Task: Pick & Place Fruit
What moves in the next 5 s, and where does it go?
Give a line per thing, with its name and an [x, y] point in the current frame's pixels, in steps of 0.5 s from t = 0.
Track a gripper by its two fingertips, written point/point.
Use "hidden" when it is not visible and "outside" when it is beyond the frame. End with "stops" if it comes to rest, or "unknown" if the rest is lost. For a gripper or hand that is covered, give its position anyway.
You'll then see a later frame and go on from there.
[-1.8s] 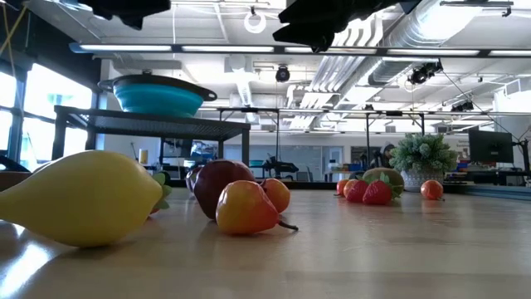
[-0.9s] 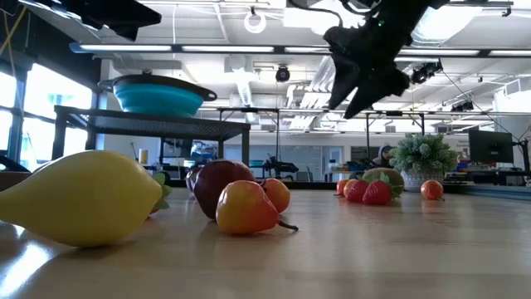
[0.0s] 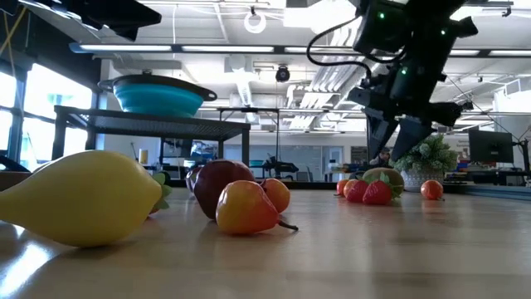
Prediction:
brown kiwi: [382, 182] [382, 182] [379, 182] [368, 183] [367, 178] [362, 153] [359, 151] [391, 179] [381, 182] [371, 182] [371, 182]
small orange fruit: [353, 189] [353, 189] [352, 190] [349, 190] [348, 190] [348, 190] [348, 190] [348, 190] [348, 190] [348, 190] [342, 190]
robot's right gripper: [373, 158]/[393, 161] [371, 164]/[390, 168] [368, 184]/[388, 185] [356, 185]/[374, 186] [356, 169]/[373, 172] [348, 139]/[363, 146] [349, 139]/[361, 146] [376, 159]/[391, 162] [377, 162]/[393, 163] [360, 161]/[385, 167] [357, 194]/[383, 195]

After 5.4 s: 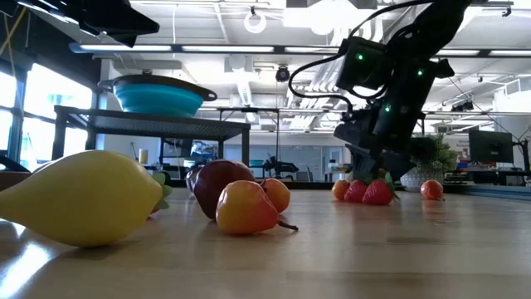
brown kiwi: [369, 182] [357, 154] [330, 77] [314, 24] [313, 22] stops
robot's left gripper: [158, 27]/[158, 27] [159, 27]/[158, 26] [162, 16]/[162, 16] [162, 16]/[162, 16] [162, 16]/[162, 16] [162, 16]/[162, 16] [164, 18]/[164, 18] [177, 20]/[170, 14] [177, 20]/[170, 14] [178, 22]/[172, 16] [179, 24]/[173, 19]
robot's right gripper: [357, 194]/[375, 195] [346, 166]/[362, 171] [310, 70]/[320, 86] [297, 18]/[304, 35] [297, 17]/[303, 34] stops

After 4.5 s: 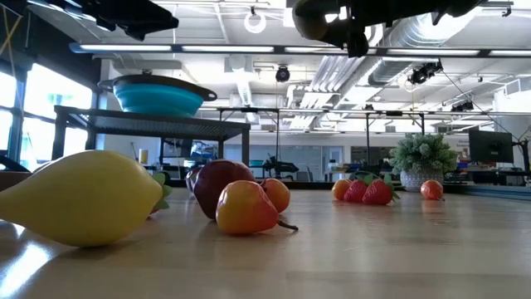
brown kiwi: [312, 19] [312, 19] [312, 19] [306, 15] [298, 9] [290, 3] hidden hidden hidden hidden hidden
robot's left gripper: [178, 22]/[172, 16] [179, 24]/[173, 19] [179, 25]/[174, 21] [185, 34]/[181, 29] [200, 9]/[195, 15] outside/[217, 11] outside outside outside outside outside
robot's right gripper: [297, 13]/[302, 32] [297, 13]/[302, 32] [297, 13]/[302, 32] [297, 13]/[302, 32] [296, 5]/[299, 26] outside/[275, 7] outside outside outside outside outside

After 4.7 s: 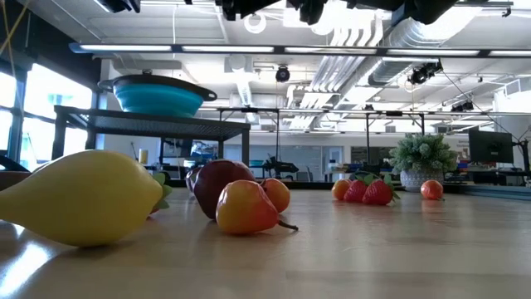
robot's left gripper: outside [285, 5]/outside [285, 19]/outside [286, 15]/outside [286, 15]/outside [286, 15]/outside [286, 15]/outside stops
robot's right gripper: outside outside outside outside/[259, 1] outside/[259, 7] stops

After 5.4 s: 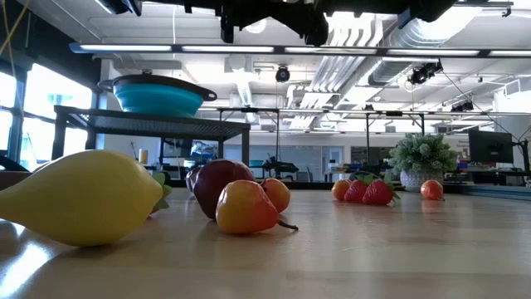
brown kiwi: hidden hidden hidden [231, 14] [182, 42] [155, 70] [155, 70] [156, 71] [158, 78] hidden hidden
robot's left gripper: [288, 4]/outside [288, 7]/outside [274, 3]/outside [236, 39]/[246, 32] [184, 61]/[196, 59] [152, 76]/[165, 76] [154, 77]/[166, 77] [156, 77]/[168, 78] [157, 78]/[170, 79] [158, 79]/[177, 81] [161, 80]/[179, 81]
robot's right gripper: outside/[262, 4] outside/[280, 0] outside/[315, 22] [319, 2]/[318, 31] [321, 7]/[320, 36] [321, 8]/[320, 36] stops

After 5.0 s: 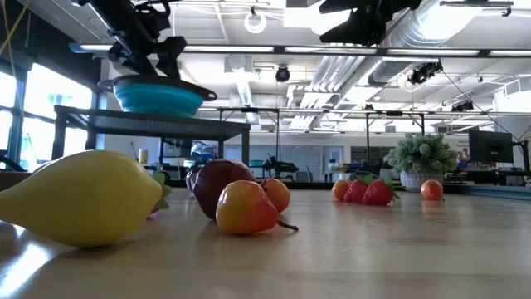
robot's left gripper: [161, 80]/[179, 81] [170, 62]/[182, 58] [176, 47]/[179, 42] [173, 37]/[171, 31] [161, 40]/[158, 32] [152, 51]/[154, 43] [142, 46]/[142, 46] [129, 78]/[129, 78] [93, 119]/[93, 119] [103, 135]/[103, 135] [107, 137]/[115, 138]
robot's right gripper: [320, 12]/[321, 38] [319, 10]/[320, 37] [318, 13]/[321, 39] [318, 12]/[321, 38] [318, 13]/[321, 38] [318, 13]/[321, 39] [320, 15]/[320, 37] [322, 21]/[322, 41] [323, 22]/[323, 43] [325, 27]/[323, 43] [327, 31]/[324, 46]

